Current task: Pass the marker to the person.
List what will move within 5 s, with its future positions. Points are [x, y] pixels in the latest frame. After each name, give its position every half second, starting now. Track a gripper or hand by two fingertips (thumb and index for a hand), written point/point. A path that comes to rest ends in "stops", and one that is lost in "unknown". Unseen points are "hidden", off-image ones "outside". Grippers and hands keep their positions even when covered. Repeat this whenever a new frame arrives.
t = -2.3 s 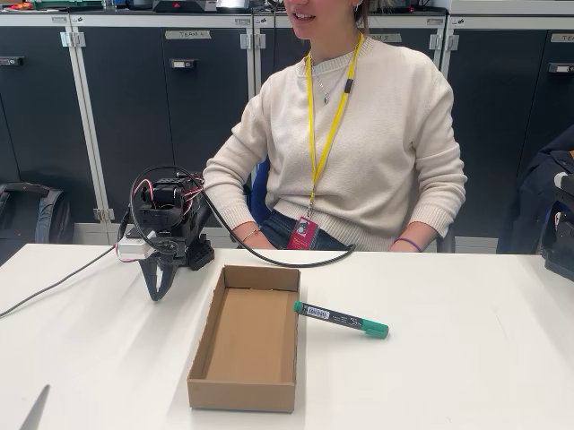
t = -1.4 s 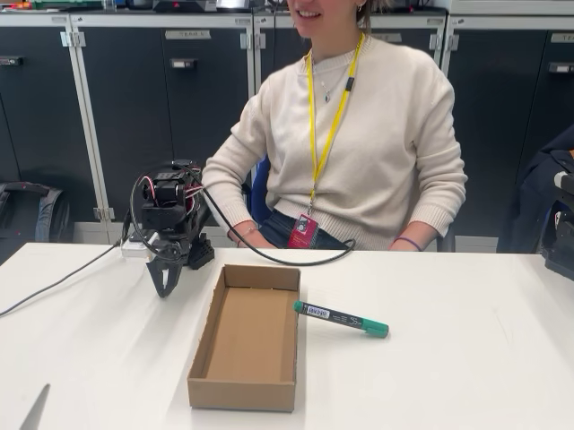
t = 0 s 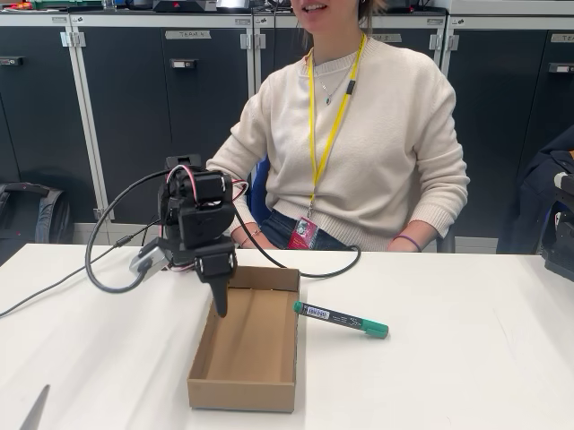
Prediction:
green-capped marker: [342, 320] [342, 320] [344, 327] stops
human hand on the right: outside [375, 158]/[345, 180] [443, 183]/[409, 209] [488, 200]/[452, 226] [488, 198]/[453, 222] [486, 196]/[451, 222] [484, 198]/[449, 223] [484, 200]/[449, 224] [484, 203]/[448, 226] [480, 212]/[442, 234] [476, 219]/[438, 241]
gripper: [219, 318]/[219, 318] [270, 306]/[270, 306] [292, 309]/[292, 309] [299, 310]/[299, 311] [295, 319]/[295, 319] [292, 339]/[292, 339] [308, 304]/[308, 304] [313, 326]/[313, 326] [314, 328]/[314, 328] [323, 326]/[323, 326] [326, 330]/[332, 334]

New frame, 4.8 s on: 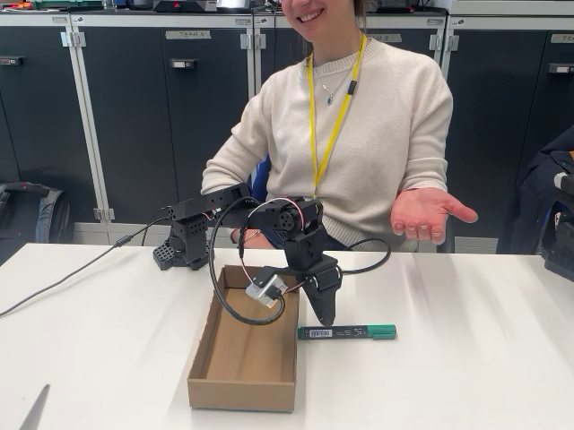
green-capped marker: [346, 332] [349, 322] stops
gripper: [324, 326]/[326, 328] [328, 336]/[337, 342] [322, 330]/[334, 335] [308, 324]/[325, 322] [294, 323]/[310, 316] [302, 325]/[316, 318] [318, 301]/[332, 293] [307, 309]/[322, 302] [320, 305]/[333, 297] [318, 310]/[331, 302] [318, 315]/[331, 307]

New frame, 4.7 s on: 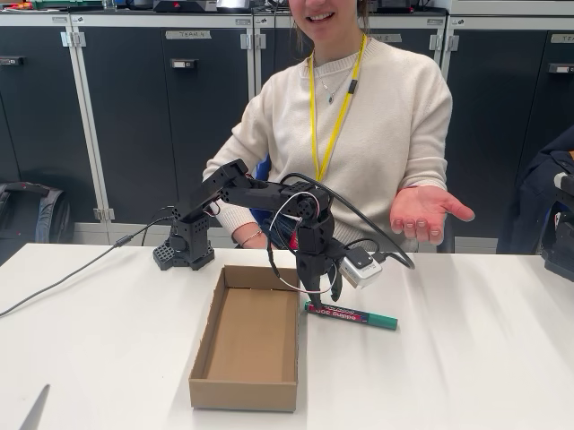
green-capped marker: [352, 315] [349, 320] [347, 322] [359, 284] [387, 223] [399, 211] [405, 212] [408, 222] [415, 231] [411, 234] [413, 235]
human hand on the right: [474, 216]/[436, 240] [474, 214]/[436, 238] [474, 213]/[437, 237] [476, 213]/[438, 236] [474, 217]/[437, 240] [470, 224]/[432, 247] [467, 226]/[429, 249] [466, 227]/[428, 251] [464, 218]/[429, 250] [458, 220]/[425, 253] [459, 222]/[427, 254]
gripper: [321, 310]/[335, 302] [315, 318]/[328, 310] [323, 321]/[328, 317] [322, 286]/[327, 282] [361, 222]/[364, 219] [379, 221]/[382, 217] [381, 223]/[383, 219] [385, 238]/[387, 234] [391, 240]/[397, 231] [382, 247]/[390, 234] [383, 229]/[391, 215]

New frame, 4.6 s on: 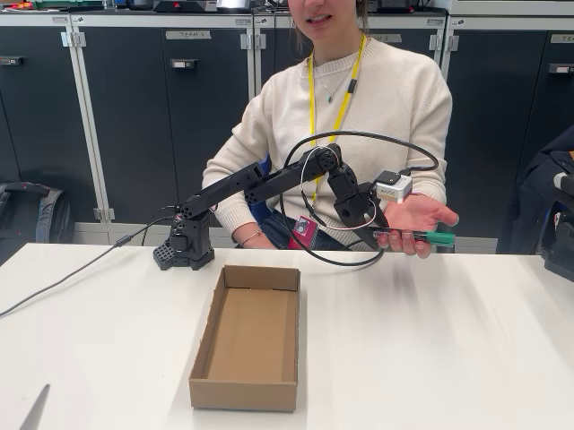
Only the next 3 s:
green-capped marker: [410, 235] [413, 236] [416, 236] [420, 237] [423, 234] [423, 231] [419, 230]
human hand on the right: [457, 221]/[423, 254] [460, 222]/[428, 254] [464, 224]/[432, 255] [467, 225]/[436, 256] [470, 222]/[439, 252] [469, 220]/[438, 250] [465, 220]/[433, 250]
gripper: [379, 247]/[388, 234] [384, 223]/[393, 208] [379, 195]/[388, 180] [352, 235]/[371, 220] [314, 270]/[339, 257] [317, 269]/[341, 256] [317, 265]/[340, 252]

